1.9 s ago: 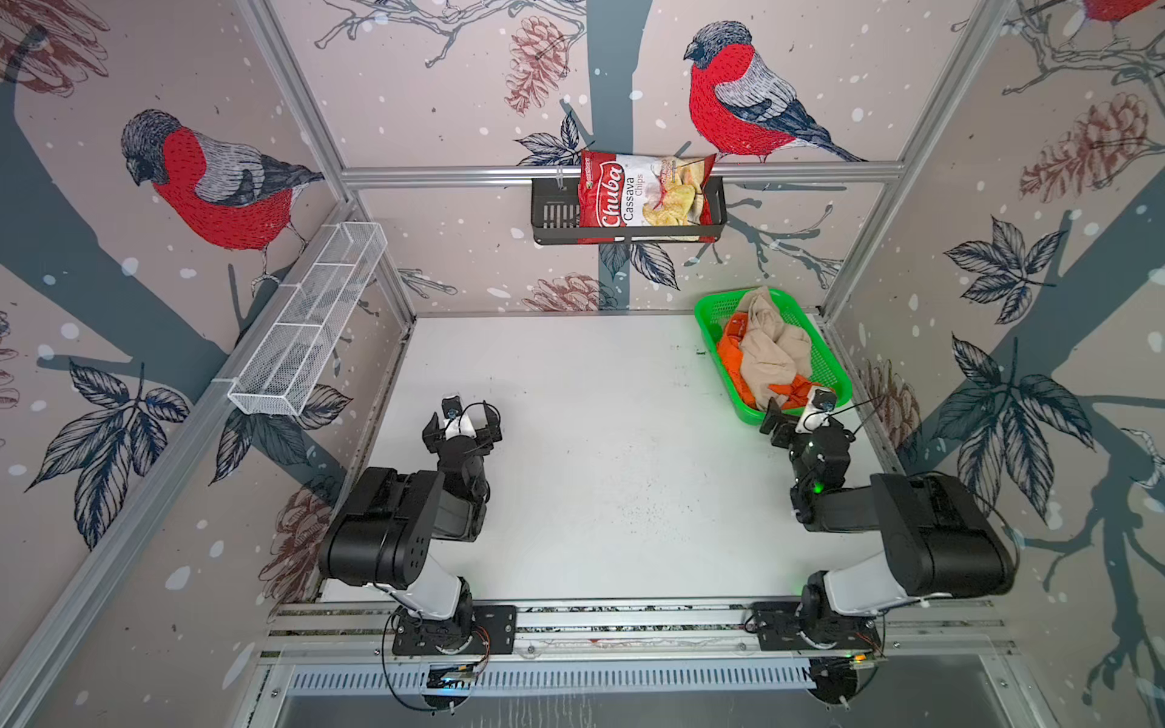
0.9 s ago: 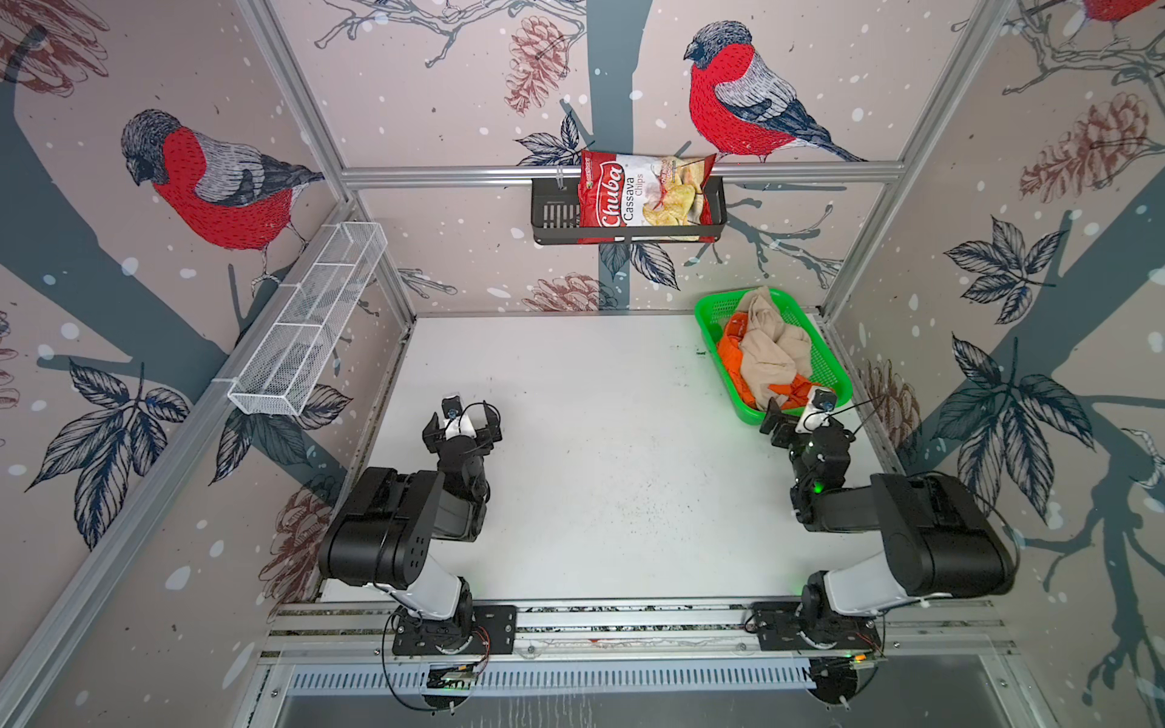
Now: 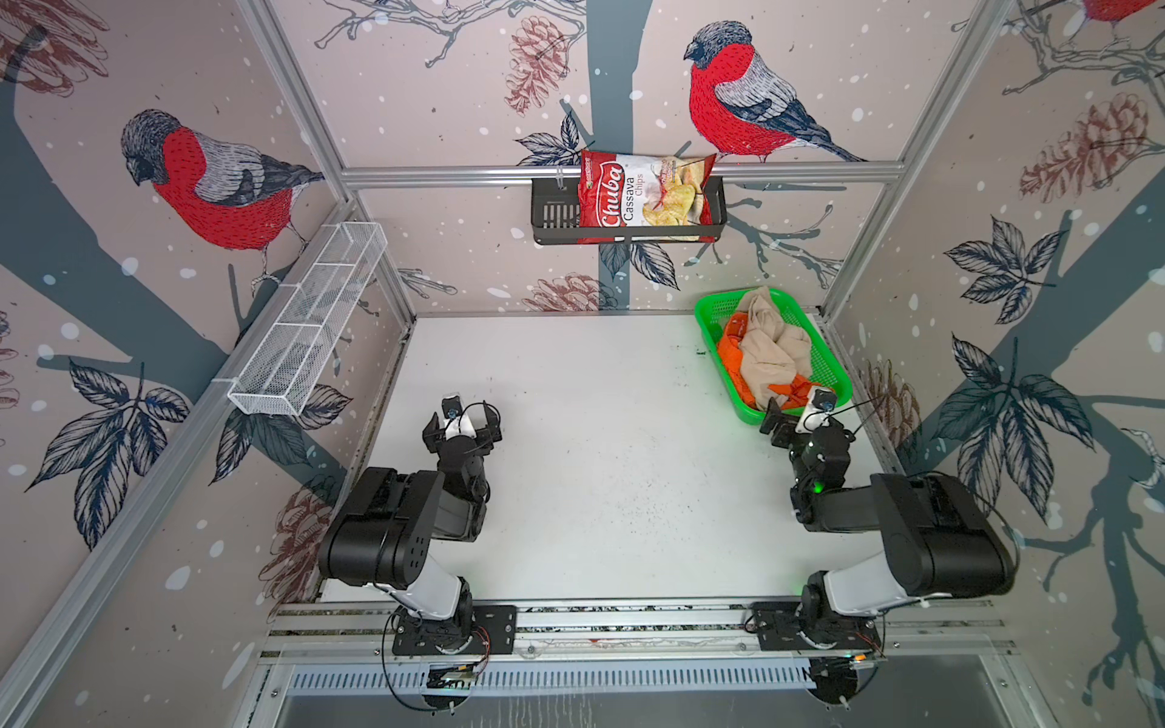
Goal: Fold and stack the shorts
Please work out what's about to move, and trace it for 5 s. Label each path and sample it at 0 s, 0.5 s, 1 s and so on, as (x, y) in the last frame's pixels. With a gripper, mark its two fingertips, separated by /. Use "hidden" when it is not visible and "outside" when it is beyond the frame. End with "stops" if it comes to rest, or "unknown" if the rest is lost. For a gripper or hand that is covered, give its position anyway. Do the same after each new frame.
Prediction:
beige drawstring shorts: (772, 348) (772, 348) (772, 348) (771, 348) (769, 348) (773, 348) (793, 338) (819, 317) (854, 293) (743, 326) (632, 359)
robot's left gripper: (437, 414)/(482, 404) (457, 379)/(504, 376) (511, 375)/(545, 374) (532, 398)/(560, 394) (537, 400)/(565, 395) (539, 395)/(566, 390) (536, 390)/(564, 386) (534, 385)/(562, 382) (531, 378)/(560, 376) (531, 373)/(561, 376) (503, 378)/(538, 375)
robot's right gripper: (772, 400)/(816, 409) (777, 377)/(822, 386) (771, 399)/(810, 414) (770, 361)/(809, 378) (758, 334)/(793, 350) (769, 321)/(770, 322) (812, 241)/(812, 241) (874, 163)/(874, 163) (949, 71)/(950, 71) (822, 99)/(822, 99) (616, 184)/(616, 184)

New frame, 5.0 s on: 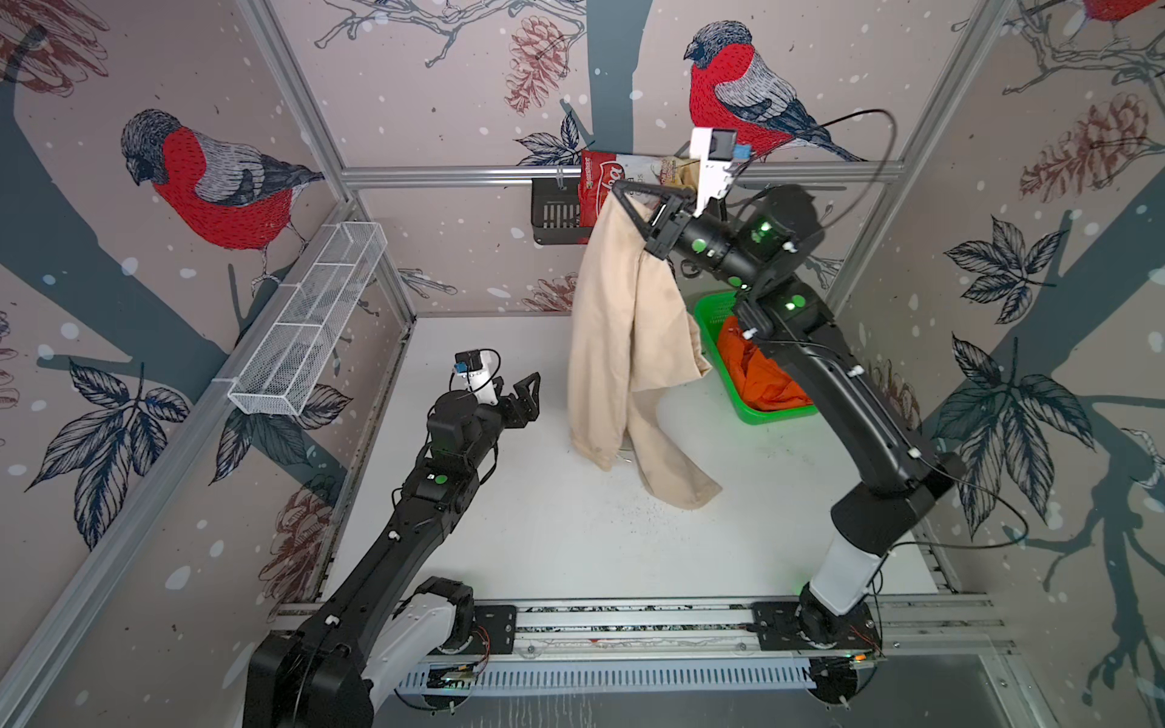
beige drawstring shorts: (632, 359) (603, 415) (600, 414) (596, 409) (592, 401) (592, 403) (596, 409) (600, 415) (598, 414) (596, 398) (624, 351)
robot's left gripper: (503, 378)/(538, 375) (508, 410)/(540, 406) (530, 462)/(560, 457) (532, 468)/(562, 460) (542, 449)/(544, 449) (551, 410)/(552, 410) (568, 456)/(569, 455) (554, 472)/(555, 472) (550, 475)/(551, 474) (549, 453)/(550, 453) (551, 333)/(553, 333)
robot's right gripper: (616, 184)/(616, 184) (627, 275)/(652, 277) (619, 430)/(647, 421) (590, 477)/(620, 460) (620, 455)/(621, 454) (660, 353)/(660, 353) (644, 320)/(667, 312) (659, 411)/(687, 408) (623, 444)/(644, 444) (636, 410)/(637, 410) (682, 272)/(684, 272)

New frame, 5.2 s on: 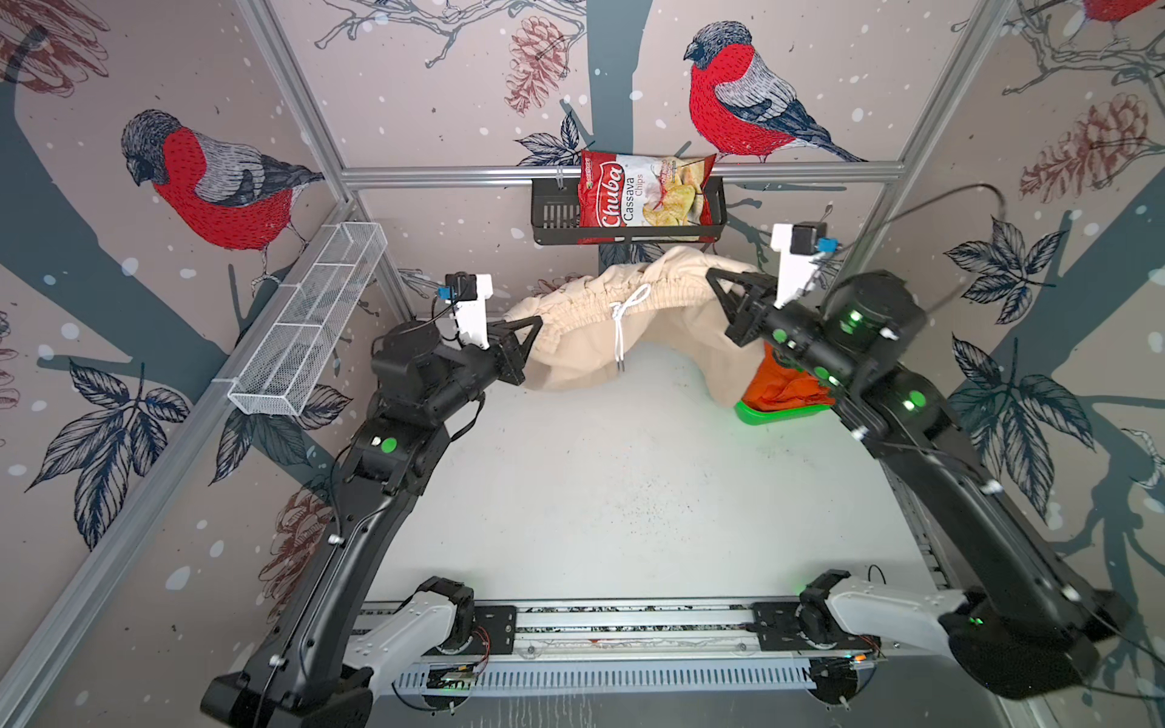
beige drawstring shorts: (643, 324) (632, 365) (589, 325) (566, 386) (568, 403) (573, 404) (600, 405) (605, 403) (611, 420) (615, 437) (605, 438)
robot's left gripper: (537, 318)/(538, 318) (530, 335)/(532, 335) (507, 290)/(509, 290) (535, 469)/(536, 468) (526, 477)/(540, 464) (530, 488)/(544, 475) (523, 473)/(538, 460) (522, 440)/(537, 426) (516, 431)/(529, 418) (528, 436)/(542, 425) (517, 462)/(529, 449)
robot's right gripper: (710, 271)/(712, 270) (676, 306)/(677, 306) (661, 257)/(661, 257) (661, 415)/(664, 415) (646, 399)/(670, 397) (604, 462)/(626, 459) (637, 394)/(662, 392) (588, 470)/(610, 465) (609, 530)/(630, 521) (657, 449)/(682, 453) (661, 462)/(687, 465)

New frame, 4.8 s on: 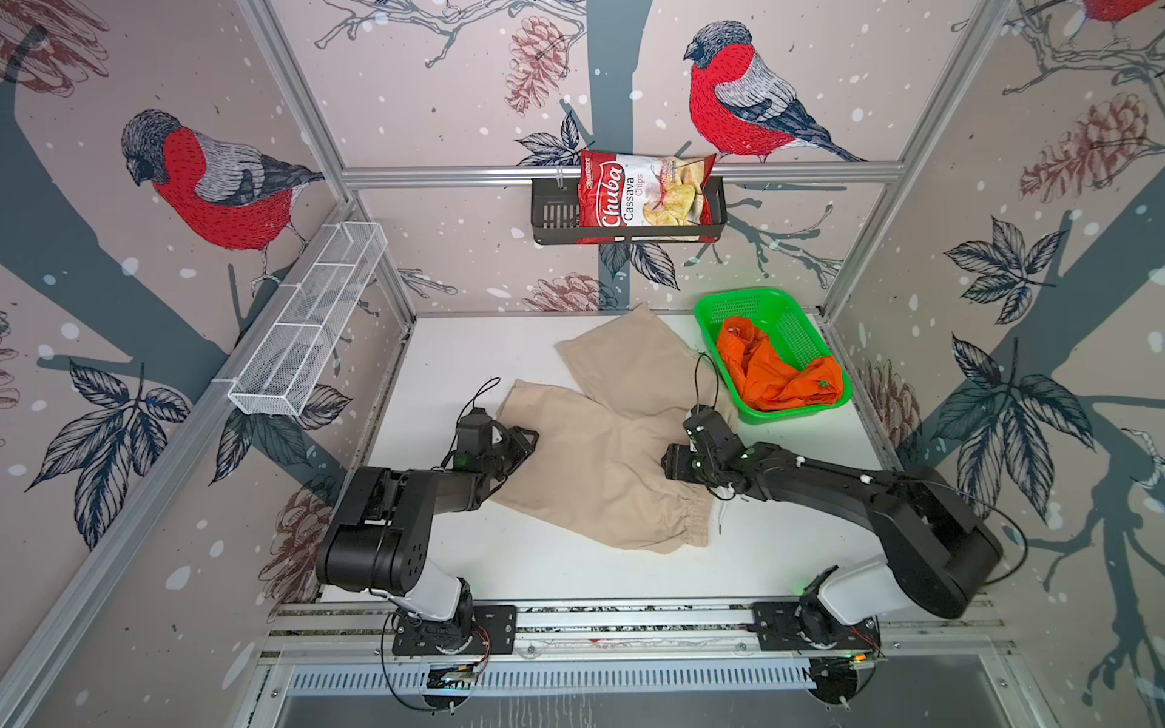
beige drawstring shorts: (615, 437) (590, 439) (590, 441) (590, 444) (590, 446) (590, 446) (588, 443) (585, 445) stops
robot's left gripper: (525, 448)/(537, 436) (505, 480)/(516, 466) (501, 439)/(515, 426) (515, 433)/(529, 422) (542, 356)/(555, 348) (541, 363)/(554, 356) (517, 379)/(528, 372) (509, 369)/(522, 360) (549, 346)/(561, 341) stops
robot's right gripper: (662, 461)/(689, 465) (639, 443)/(662, 442) (629, 435)/(651, 432) (645, 470)/(667, 471) (632, 391)/(655, 393) (653, 379)/(676, 383) (659, 378)/(682, 383) (648, 366)/(672, 367) (590, 433)/(614, 428) (576, 461)/(598, 454) (579, 458)/(603, 452)

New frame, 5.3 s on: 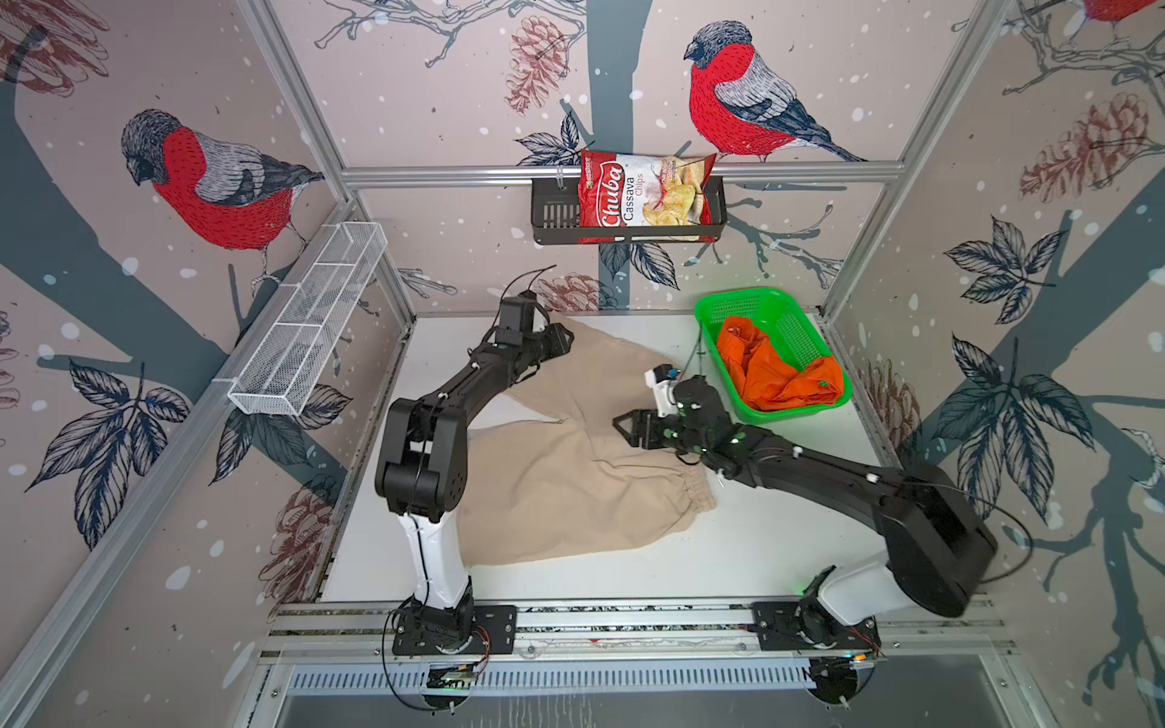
beige drawstring shorts: (582, 453) (582, 453) (582, 453) (582, 453) (582, 453) (583, 454) (584, 455) (584, 455) (586, 454) (587, 435) (588, 417)
robot's left gripper: (558, 343)/(573, 337) (605, 434)/(621, 432) (688, 475)/(702, 489) (695, 502)/(708, 521) (689, 511)/(691, 514) (694, 518)/(695, 519) (696, 520)/(697, 522) (674, 486)/(684, 498) (596, 435)/(609, 436) (586, 409)/(598, 408) (569, 391)/(582, 389)
robot's right gripper: (614, 422)/(636, 421) (707, 463)/(725, 476) (724, 481)/(737, 501) (727, 483)/(739, 504) (722, 488)/(733, 509) (705, 491)/(713, 514) (694, 495)/(702, 515) (696, 506)/(697, 506) (696, 494)/(697, 494) (695, 478)/(695, 479) (673, 460)/(673, 461)

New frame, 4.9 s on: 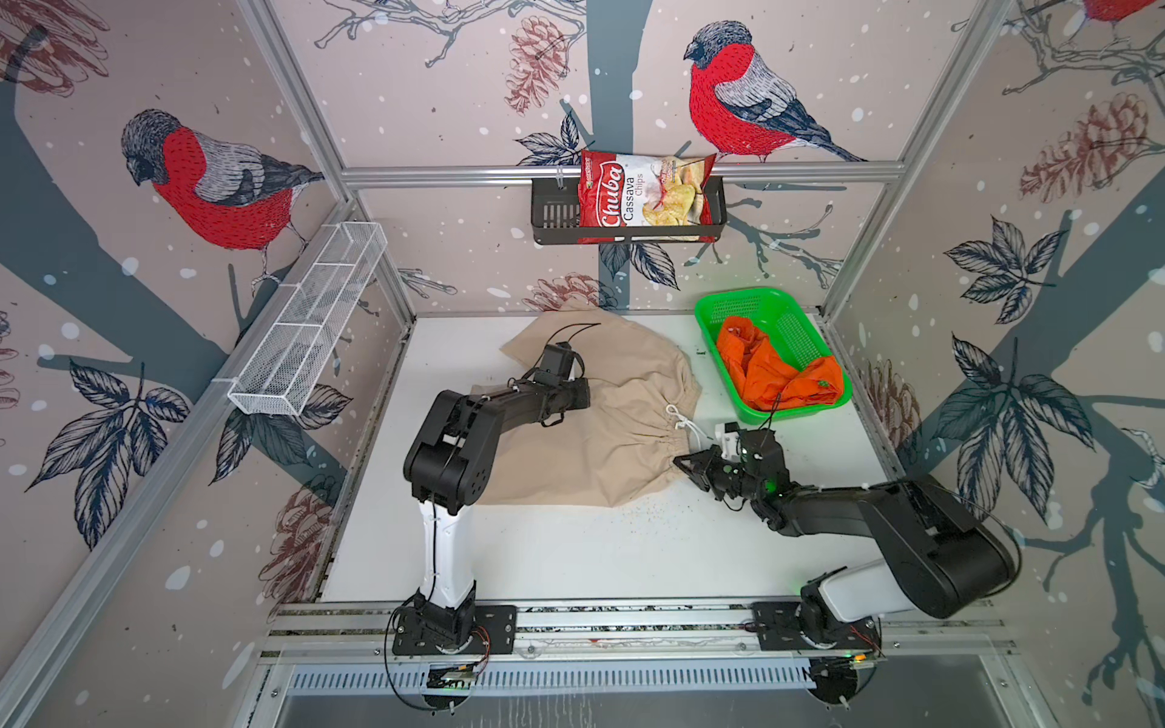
beige drawstring shorts: (588, 417) (588, 417) (588, 417) (588, 417) (588, 417) (589, 418) (590, 420) (597, 424) (608, 426) stops
robot's left gripper: (577, 393)/(590, 392) (526, 427)/(539, 419) (467, 481)/(478, 466) (442, 505)/(452, 488) (444, 514)/(456, 497) (444, 510)/(454, 496) (446, 500)/(447, 498) (442, 495)/(442, 494) (434, 450)/(434, 449) (436, 392)/(437, 391) (448, 365)/(449, 365)
robot's right gripper: (675, 461)/(676, 462) (677, 458)/(678, 458) (678, 457)/(678, 458) (677, 459)/(677, 460) (676, 460)/(677, 460) (678, 464)/(679, 464) (680, 469)/(681, 470) (685, 507)/(686, 508) (699, 499)/(699, 500) (690, 506)/(690, 507) (698, 486)/(699, 486)

